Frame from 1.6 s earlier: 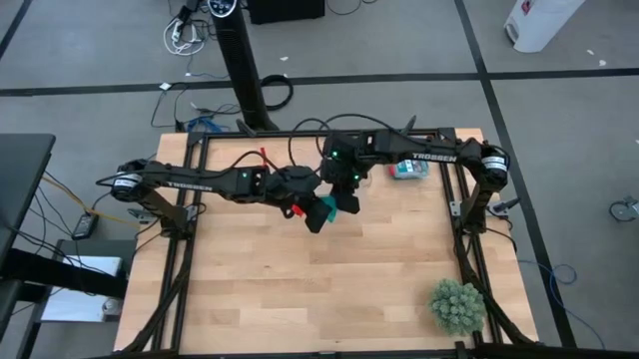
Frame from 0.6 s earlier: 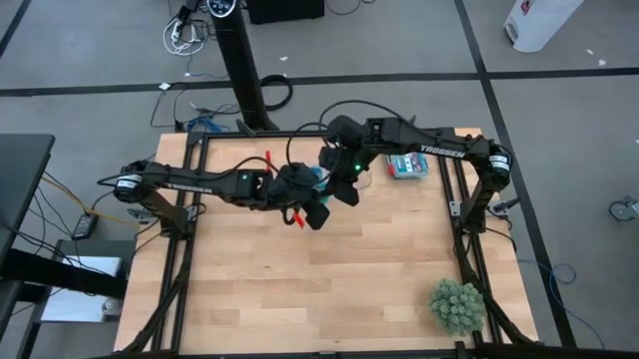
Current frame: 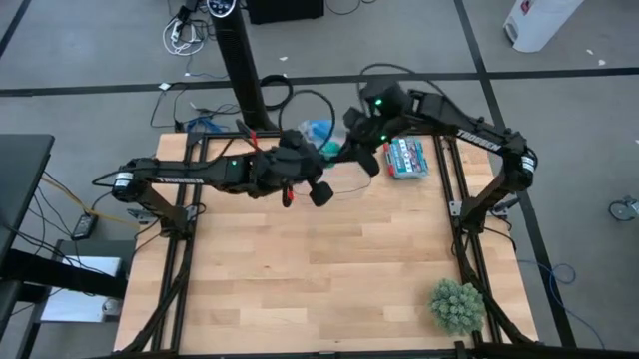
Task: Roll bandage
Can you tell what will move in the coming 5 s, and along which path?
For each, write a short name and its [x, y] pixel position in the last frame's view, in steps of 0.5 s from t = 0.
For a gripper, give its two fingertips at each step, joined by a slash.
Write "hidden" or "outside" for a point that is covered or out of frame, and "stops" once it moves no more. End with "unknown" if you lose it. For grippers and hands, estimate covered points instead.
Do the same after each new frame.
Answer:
clear zip bag: [321, 137] [326, 128] [328, 127] [325, 133] [324, 139] [324, 143] [325, 150] [352, 172] [350, 168] [350, 167] [344, 161]
teal bandage roll: [329, 149] [332, 139] [334, 137] [334, 145] [334, 153] [333, 154] [333, 158] [342, 166] [342, 160] [344, 159] [339, 153]
blue bandage roll: [321, 130] [324, 119] [325, 118] [322, 128] [319, 138] [319, 142] [327, 152] [356, 175] [351, 175] [353, 177] [347, 170]
robot's left gripper: [332, 157]/[333, 158] [337, 139]/[338, 141] [340, 145]/[341, 146] [343, 156]/[344, 157] [335, 155]/[335, 156] [334, 148]/[335, 149] [331, 150]/[334, 151] [332, 143]/[341, 146] [325, 142]/[330, 146] [321, 145]/[325, 153] [318, 151]/[323, 156]
robot's right gripper: [331, 164]/[331, 164] [337, 143]/[337, 143] [339, 147]/[339, 147] [345, 150]/[345, 150] [344, 147]/[344, 147] [340, 156]/[340, 156] [342, 163]/[342, 163] [343, 173]/[343, 173] [348, 154]/[348, 154] [352, 155]/[352, 155] [347, 148]/[347, 148]

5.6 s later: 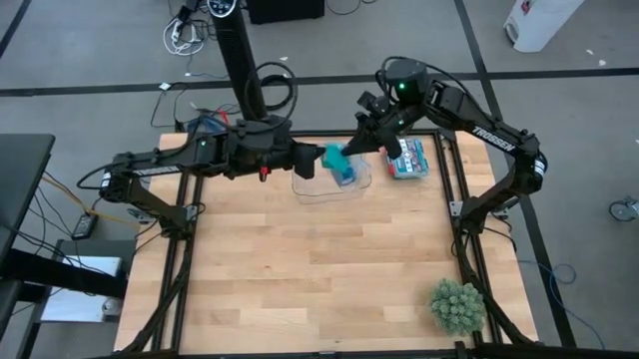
clear zip bag: [341, 163] [339, 160] [340, 158] [343, 171] [342, 176] [342, 172] [342, 169] [339, 164] [341, 167] [338, 164] [334, 157]
robot's left gripper: [319, 146]/[324, 149] [323, 148]/[327, 149] [327, 147]/[327, 147] [331, 161]/[331, 161] [325, 165]/[325, 165] [323, 159]/[324, 159] [323, 157]/[323, 157] [320, 152]/[320, 152] [324, 156]/[324, 156] [321, 155]/[321, 155] [318, 153]/[319, 153]
robot's right gripper: [343, 154]/[343, 154] [341, 152]/[341, 152] [344, 148]/[344, 148] [349, 153]/[349, 153] [349, 157]/[349, 157] [343, 156]/[343, 156] [334, 167]/[334, 167] [331, 159]/[331, 159] [338, 158]/[338, 158] [341, 152]/[336, 149] [351, 153]/[346, 144]

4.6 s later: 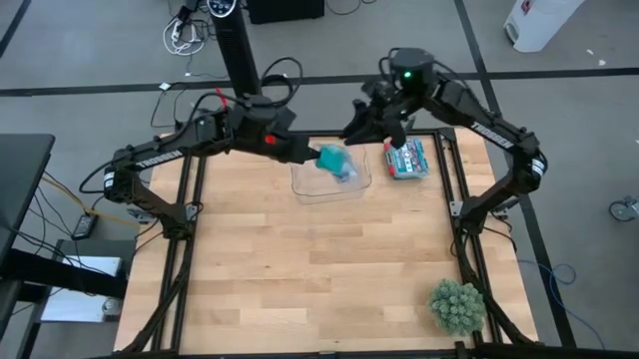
clear zip bag: [337, 164] [333, 156] [332, 144] [332, 145] [332, 147] [333, 145] [335, 142] [335, 141] [329, 144] [325, 146] [324, 148]
teal bandage roll: [330, 160] [329, 151] [329, 141] [331, 140] [332, 140] [332, 138] [331, 136] [331, 135] [332, 136] stops
blue bandage roll: [342, 170] [337, 163] [334, 153] [332, 155] [330, 157] [331, 155] [336, 150] [337, 149] [325, 152] [317, 153] [317, 155]
robot's left gripper: [320, 156]/[321, 156] [318, 149]/[318, 149] [318, 141]/[318, 141] [318, 142]/[319, 141] [320, 140]/[321, 140] [318, 139]/[318, 138] [319, 135]/[319, 135] [319, 135]/[319, 135] [319, 137]/[319, 137] [320, 136]/[320, 135] [322, 132]/[323, 132]
robot's right gripper: [345, 145]/[339, 140] [350, 156]/[344, 146] [348, 155]/[346, 144] [345, 153]/[342, 141] [341, 153]/[339, 141] [347, 153]/[347, 152] [347, 148]/[347, 148] [347, 147]/[345, 135] [347, 144]/[346, 134] [346, 154]/[344, 147] [348, 157]/[346, 150]

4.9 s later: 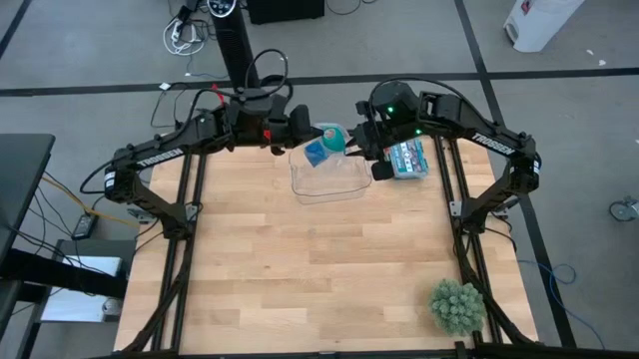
clear zip bag: [323, 147] [327, 156] [331, 165] [334, 173] [334, 172] [330, 167] [332, 163] [329, 155] [331, 151] [333, 149] [338, 151]
teal bandage roll: [333, 140] [334, 147] [334, 155] [335, 162] [335, 167] [332, 167] [336, 162] [337, 156] [339, 153] [341, 152] [344, 154]
blue bandage roll: [316, 153] [321, 164] [325, 175] [330, 184] [330, 178] [321, 168] [324, 164] [321, 157] [323, 153] [327, 151] [334, 153]
robot's left gripper: [322, 133]/[322, 133] [323, 129]/[324, 129] [324, 130]/[324, 130] [317, 154]/[322, 154] [321, 157]/[322, 157] [322, 156]/[322, 156] [325, 148]/[325, 148] [328, 141]/[328, 141] stops
robot's right gripper: [347, 156]/[345, 150] [345, 152]/[344, 146] [345, 145]/[345, 145] [352, 172]/[352, 172] [351, 172]/[351, 172] [358, 173]/[357, 172] [360, 170]/[360, 162] [354, 163]/[356, 156] [357, 160]/[359, 153] [351, 155]/[354, 148] [353, 156]/[353, 156]

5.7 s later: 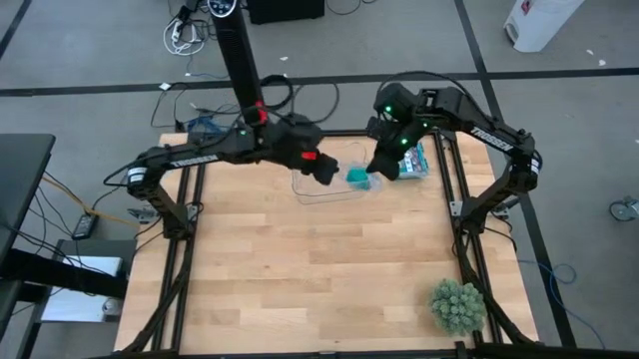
clear zip bag: [357, 179] [360, 187] [357, 182] [347, 178] [336, 175] [342, 148] [348, 122] [352, 106] [352, 104] [353, 106] [354, 119]
teal bandage roll: [357, 177] [359, 187] [356, 182] [344, 177] [332, 172] [338, 147] [344, 122] [348, 106] [349, 104] [350, 106] [354, 119]
blue bandage roll: [358, 182] [356, 192] [353, 187] [339, 180] [326, 173] [330, 150] [335, 127] [338, 111] [339, 109] [340, 111] [340, 125]
robot's left gripper: [336, 169]/[337, 169] [347, 181]/[347, 181] [343, 174]/[343, 174] [343, 163]/[343, 163] [335, 156]/[335, 156] [341, 120]/[341, 120] [343, 94]/[343, 94] [343, 79]/[343, 79] [343, 76]/[343, 76] [343, 76]/[343, 76] [347, 87]/[347, 87]
robot's right gripper: [367, 173]/[367, 173] [374, 189]/[374, 189] [372, 181]/[372, 181] [371, 182]/[371, 182] [377, 164]/[378, 158] [377, 138]/[379, 130] [375, 136]/[377, 129] [380, 125]/[383, 117] [378, 125]/[381, 117] [372, 127]/[376, 116] [373, 123]/[373, 122]

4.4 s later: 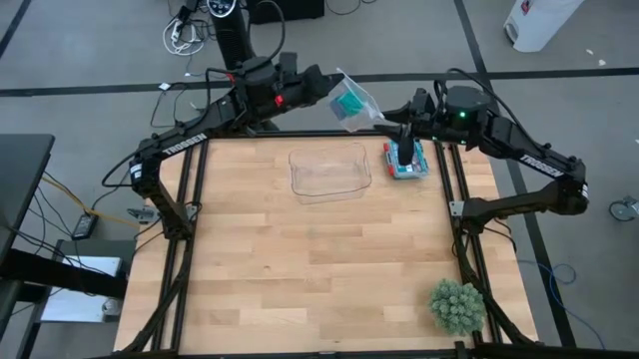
clear zip bag: [352, 104] [354, 117] [359, 139] [356, 165] [332, 175] [329, 181] [330, 176] [332, 169] [334, 163] [337, 160] [341, 160]
teal bandage roll: [349, 104] [353, 117] [361, 140] [357, 164] [331, 173] [324, 182] [324, 177] [326, 170] [329, 164] [333, 160] [336, 160]
blue bandage roll: [339, 109] [340, 122] [350, 151] [357, 177] [333, 186] [326, 191] [326, 185] [329, 179] [334, 174] [339, 169] [345, 167]
robot's left gripper: [343, 76]/[343, 76] [344, 79]/[344, 79] [349, 100]/[351, 106] [346, 120]/[348, 130] [338, 141]/[342, 153] [341, 155]/[344, 167] [337, 157]/[337, 158] [339, 153]/[339, 153] [337, 147]/[337, 147] [342, 145]/[342, 145] [342, 142]/[342, 143]
robot's right gripper: [375, 126]/[378, 116] [370, 117]/[370, 116] [387, 139]/[387, 139] [378, 154]/[378, 154] [347, 163]/[347, 163] [339, 166]/[339, 166] [344, 170]/[343, 166] [353, 159]/[353, 153] [351, 154]/[351, 149] [354, 146]/[353, 140] [346, 147]/[346, 147]

